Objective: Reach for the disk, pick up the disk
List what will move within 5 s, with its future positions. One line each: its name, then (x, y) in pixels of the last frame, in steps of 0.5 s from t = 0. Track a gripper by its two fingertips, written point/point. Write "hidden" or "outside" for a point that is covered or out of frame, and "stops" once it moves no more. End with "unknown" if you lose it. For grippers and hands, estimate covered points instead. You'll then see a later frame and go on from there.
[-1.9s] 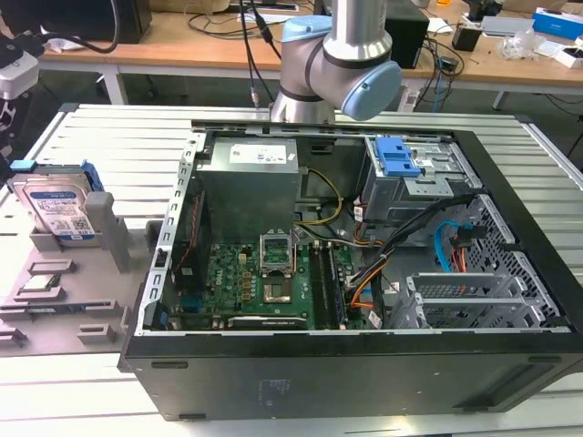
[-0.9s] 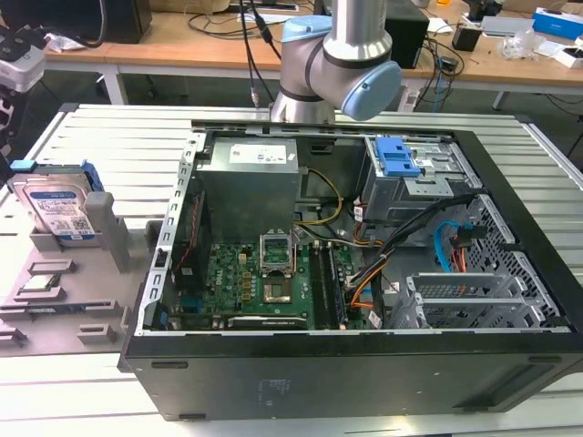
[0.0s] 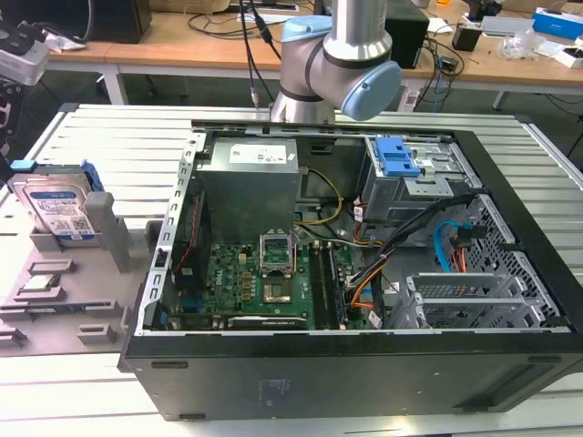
black two-finger gripper: (0, 191)/(6, 177) (0, 192)/(6, 176) (0, 193)/(6, 176) (0, 193)/(6, 176) (0, 193)/(8, 174) (0, 193)/(10, 170) (0, 188)/(14, 164) (0, 183)/(19, 158) (0, 178)/(23, 152) (4, 173)/(32, 148) (10, 175)/(36, 152)

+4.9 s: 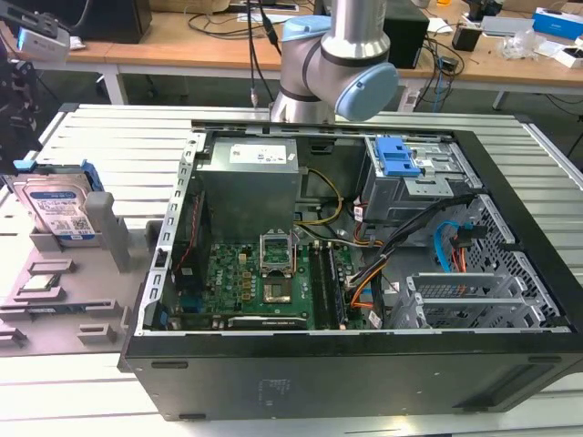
black two-finger gripper: (9, 174)/(36, 150) (16, 181)/(39, 157) (21, 187)/(43, 162) (26, 193)/(46, 167) (31, 197)/(48, 171) (34, 199)/(49, 175) (37, 199)/(48, 179) stops

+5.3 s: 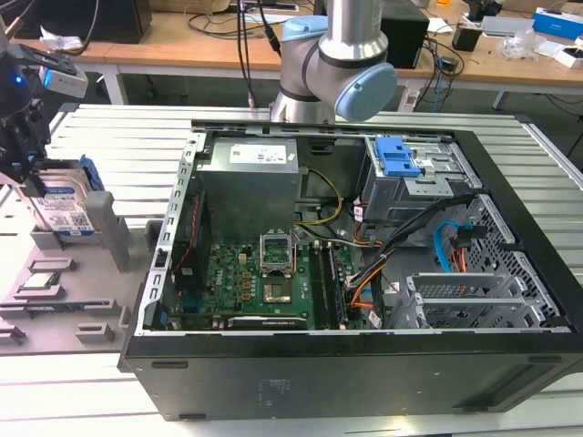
hard disk in blue caddy: (62, 201) (60, 196) (58, 191) (56, 185) (54, 180) (51, 175) (47, 164) (44, 155) (40, 146) (36, 135) (30, 120)
black two-finger gripper: (36, 196)/(44, 179) (33, 190)/(40, 174) (29, 184)/(37, 168) (26, 178)/(33, 161) (22, 172)/(30, 155) (18, 167)/(26, 149) (12, 156)/(21, 138) (6, 147)/(15, 129) (3, 136)/(10, 118) (0, 127)/(5, 108) outside

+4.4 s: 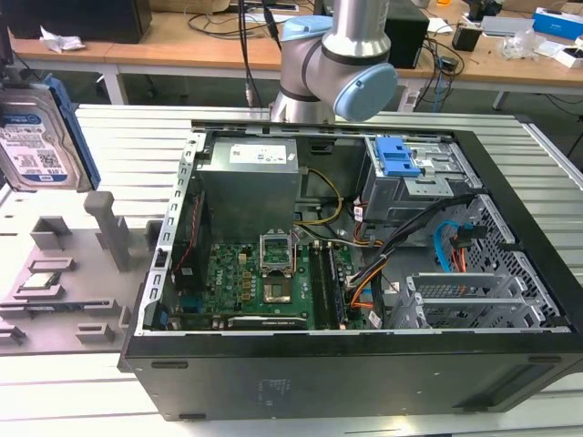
hard disk in blue caddy: (37, 137) (31, 123) (26, 109) (21, 96) (16, 82) (13, 73) (9, 62) (7, 52) (7, 49) (15, 48) (30, 48)

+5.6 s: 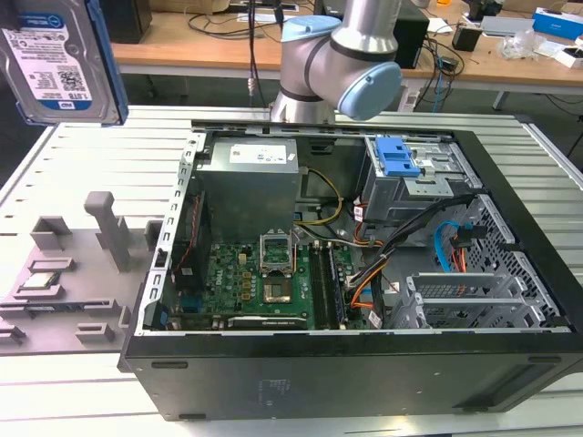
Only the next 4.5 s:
hard disk in blue caddy: (55, 48) (75, 49) (95, 49) (115, 49) (131, 49) (146, 49) (161, 49) (176, 49) (195, 49) (214, 50)
black two-finger gripper: (7, 28)/(18, 13) (31, 29)/(40, 14) (54, 30)/(63, 14) (77, 32)/(85, 15) (95, 32)/(102, 16) (112, 33)/(118, 16) (129, 33)/(134, 17) (146, 34)/(150, 17) (166, 35)/(169, 18) (187, 35)/(189, 19)

